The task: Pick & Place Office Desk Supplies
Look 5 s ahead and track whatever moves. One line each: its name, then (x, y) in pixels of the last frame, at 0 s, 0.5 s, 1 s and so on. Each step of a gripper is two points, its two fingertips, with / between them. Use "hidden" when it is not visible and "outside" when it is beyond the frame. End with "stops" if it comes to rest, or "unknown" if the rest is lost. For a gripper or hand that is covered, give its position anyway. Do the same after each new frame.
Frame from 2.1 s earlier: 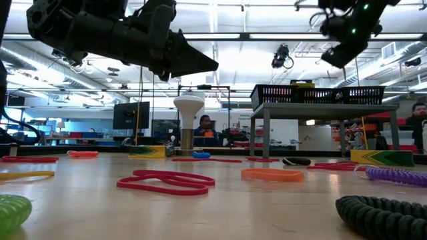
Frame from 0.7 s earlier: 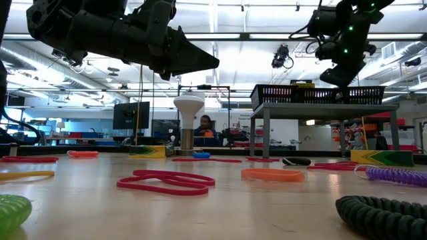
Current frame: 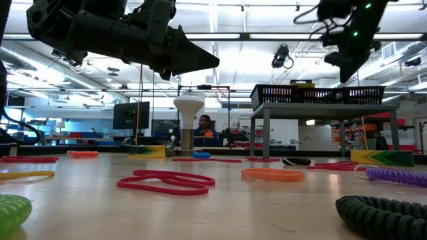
red rubber band: (338, 168) (338, 168) (338, 168) (338, 168) (338, 168) (336, 155) (326, 93) (339, 69) (352, 76) hidden hidden
robot's right gripper: (342, 82)/(342, 82) (313, 86)/(313, 86) (332, 92)/(332, 92) (372, 146)/(368, 145) (371, 172)/(368, 169) (368, 162)/(368, 162) (323, 75)/(323, 75) (339, 54)/(339, 54) (351, 65)/(351, 65) (349, 82)/(350, 82) (347, 85)/(352, 80)

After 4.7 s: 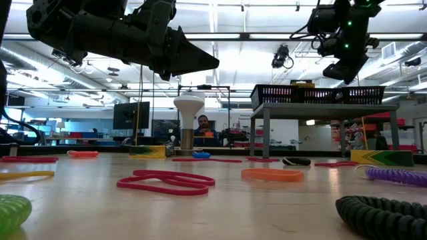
green coil wristband: (1, 215) (1, 215) (1, 215) (1, 215) (1, 215) (1, 215) (1, 215) (2, 214) (10, 209) (89, 152) (166, 123)
robot's left gripper: (217, 63)/(217, 62) (218, 59)/(218, 58) (219, 59)/(220, 58) (191, 51)/(191, 51) (149, 61)/(149, 60) (101, 86)/(97, 81) (106, 125)/(70, 123) (67, 160)/outside (27, 198)/outside (113, 135)/(112, 135) (165, 141)/(165, 142)
robot's right gripper: (347, 84)/(350, 81) (335, 79)/(338, 77) (297, 64)/(297, 64) (302, 70)/(302, 70) (315, 81)/(314, 81) (322, 77)/(322, 77) (320, 89)/(319, 90) (318, 92)/(318, 92) (318, 90)/(317, 90) (318, 90)/(317, 90) (316, 82)/(315, 83)

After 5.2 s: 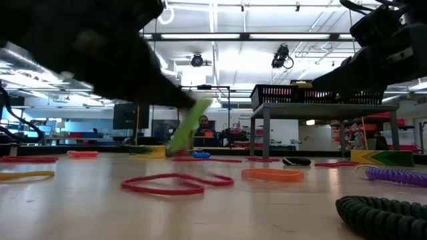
green coil wristband: (189, 125) (210, 119) (231, 112) (252, 105) (257, 91) (267, 58) (271, 65) hidden hidden hidden hidden
robot's left gripper: (198, 110)/(198, 110) (215, 103)/(216, 103) (235, 103)/(236, 103) (244, 97)/(245, 97) (234, 85)/(242, 82) (189, 101)/(193, 97) (191, 106)/(195, 103) (190, 110)/(194, 107) (190, 111)/(194, 108) (193, 110)/(196, 107) (205, 113)/(209, 111)
robot's right gripper: (314, 83)/(313, 83) (284, 101)/(283, 102) (250, 109)/(257, 108) (245, 111)/(251, 110) (252, 105)/(253, 105) (269, 36)/(270, 36) (268, 77)/(268, 77) (273, 92)/(274, 92) (273, 92)/(277, 92) (276, 74)/(277, 73) (294, 74)/(294, 74)

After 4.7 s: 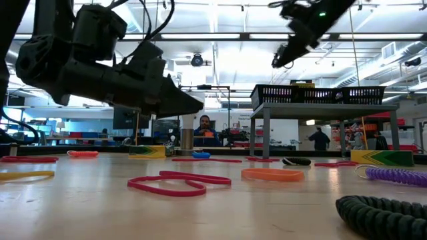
red rubber band: (262, 159) (262, 159) (262, 159) (262, 159) (262, 159) (262, 159) (262, 159) (261, 159) (272, 157) (291, 156) (287, 154)
robot's left gripper: (198, 109)/(202, 106) (208, 115)/(212, 113) (206, 120)/(208, 120) (207, 120)/(209, 120) (207, 120)/(209, 120) (207, 120)/(209, 120) (207, 120)/(209, 120) (208, 119)/(209, 119) (208, 119)/(209, 118) (209, 116)/(211, 115) (209, 116)/(211, 115)
robot's right gripper: (278, 66)/(278, 66) (301, 82)/(301, 82) (299, 85)/(299, 85) (313, 85)/(312, 85) (283, 125)/(285, 125) (259, 144)/(267, 143) (263, 150)/(271, 148) (263, 160)/(271, 158) (269, 154)/(270, 154) (306, 147)/(306, 146) (284, 141)/(287, 139)

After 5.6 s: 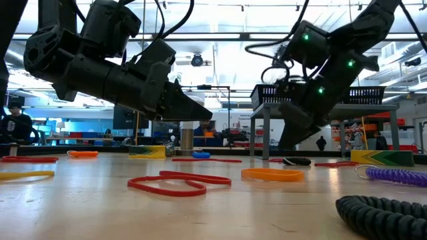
red rubber band: (284, 160) (284, 160) (285, 160) (285, 160) (285, 160) (288, 158) (294, 124) (310, 78) (325, 66) (335, 77) (345, 88)
robot's right gripper: (280, 150)/(286, 148) (278, 161)/(282, 159) (279, 153)/(279, 153) (279, 151)/(282, 150) (279, 162)/(283, 160) (281, 161)/(281, 161) (286, 117)/(286, 117) (308, 63)/(308, 63) (325, 40)/(325, 40) (342, 63)/(342, 63) (342, 85)/(342, 85)

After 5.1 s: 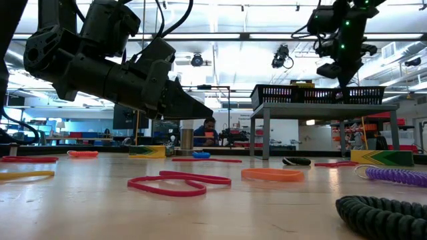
robot's right gripper: (342, 87)/(343, 86) (345, 88)/(350, 85) (345, 92)/(350, 89) (339, 90)/(347, 84) (333, 59)/(333, 59) (303, 60)/(303, 60) (312, 72)/(312, 72) (342, 101)/(342, 101) (321, 135)/(321, 135) (295, 165)/(295, 159) (292, 162)/(292, 161)

